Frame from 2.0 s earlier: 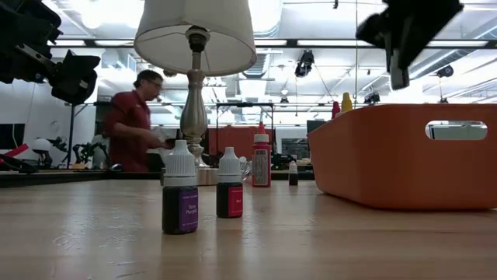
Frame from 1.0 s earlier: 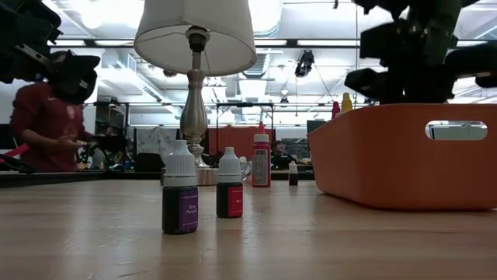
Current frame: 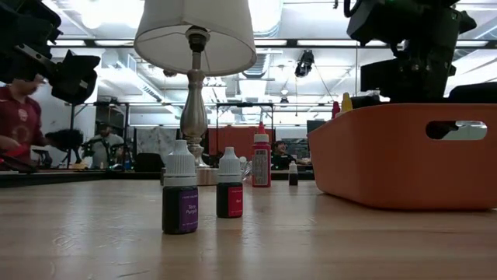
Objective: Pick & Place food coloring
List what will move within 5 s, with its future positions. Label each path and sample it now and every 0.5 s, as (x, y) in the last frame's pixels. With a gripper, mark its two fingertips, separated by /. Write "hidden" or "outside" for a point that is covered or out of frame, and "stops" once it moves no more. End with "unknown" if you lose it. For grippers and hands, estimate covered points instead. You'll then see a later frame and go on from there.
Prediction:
robot's right gripper: (400, 174)/(391, 172) (399, 163)/(381, 159) (386, 117)/(367, 116) (341, 50)/(334, 55) (313, 6)/(313, 19) (308, 32)/(309, 38) (309, 60)/(312, 61) (302, 86)/(303, 86) (301, 123)/(300, 122) (292, 133)/(292, 134) (292, 148)/(291, 148)

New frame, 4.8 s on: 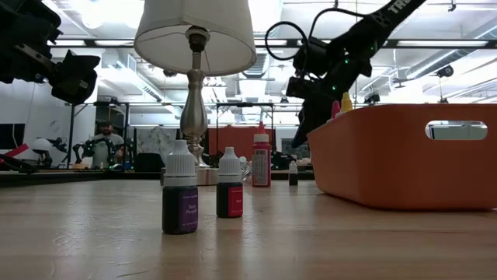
small white-capped food coloring bottle: (293, 173) (293, 173) (293, 173) (293, 173) (293, 173) (292, 173) (286, 171) (279, 173) (278, 177) (278, 181) (278, 182)
robot's right gripper: (294, 145)/(293, 146) (293, 159)/(291, 159) (293, 166)/(292, 166) (291, 170)/(290, 170) (294, 171)/(293, 170) (294, 171)/(293, 170) (292, 154)/(292, 154) (295, 152)/(295, 152) (302, 138)/(302, 138) (322, 137)/(315, 139) (323, 155)/(313, 154)

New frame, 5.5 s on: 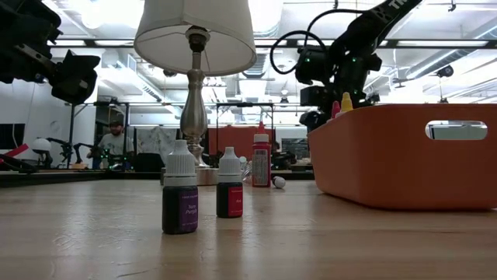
green-label food coloring bottle: hidden hidden hidden hidden (319, 117) (336, 101) (368, 70) (394, 66) hidden hidden hidden
robot's right gripper: (330, 162)/(317, 160) (333, 171)/(320, 168) (330, 171)/(323, 170) (321, 161)/(318, 160) (318, 126)/(317, 126) (339, 97)/(337, 97) (370, 61)/(367, 63) (395, 52)/(390, 55) (419, 102)/(412, 104) (422, 146)/(415, 146) (407, 169)/(400, 168)

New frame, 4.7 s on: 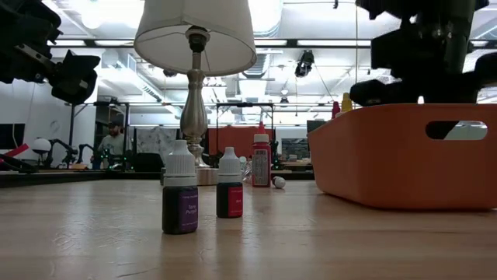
robot's right gripper: (416, 160)/(409, 160) (409, 170)/(397, 168) (423, 159)/(398, 157) (408, 89)/(384, 93) (407, 29)/(379, 46) (362, 40)/(347, 48) (337, 75)/(333, 76) (326, 105)/(327, 105) (321, 115)/(324, 115) (321, 143)/(325, 143) (318, 153)/(324, 155)

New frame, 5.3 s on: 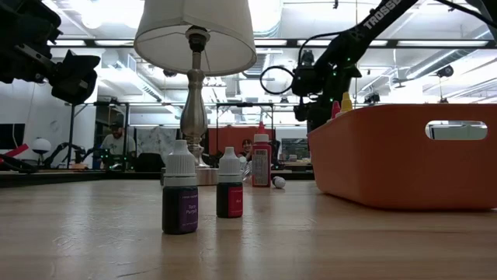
black food coloring bottle: hidden hidden hidden hidden hidden hidden hidden hidden (374, 75) (391, 63) (395, 62)
robot's right gripper: (317, 159)/(322, 161) (320, 166)/(325, 167) (323, 168)/(327, 169) (324, 168)/(326, 169) (328, 171)/(330, 171) (326, 171)/(327, 171) (331, 167)/(332, 167) (331, 126)/(332, 126) (359, 86)/(359, 87) (395, 55)/(393, 57) (400, 53)/(397, 56)

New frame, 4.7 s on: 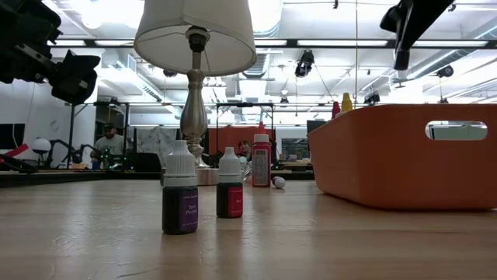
black food coloring bottle: (402, 55) (391, 67) (374, 114) hidden hidden hidden hidden hidden hidden hidden hidden
robot's right gripper: (402, 50)/(399, 52) (390, 61)/(386, 63) (376, 107)/(373, 108) (373, 144)/(370, 144) (376, 163)/(373, 162) (381, 165)/(374, 164) (374, 148)/(363, 148) (358, 89)/(349, 94) (369, 64)/(362, 75) (383, 7)/(375, 31) outside/(397, 10)

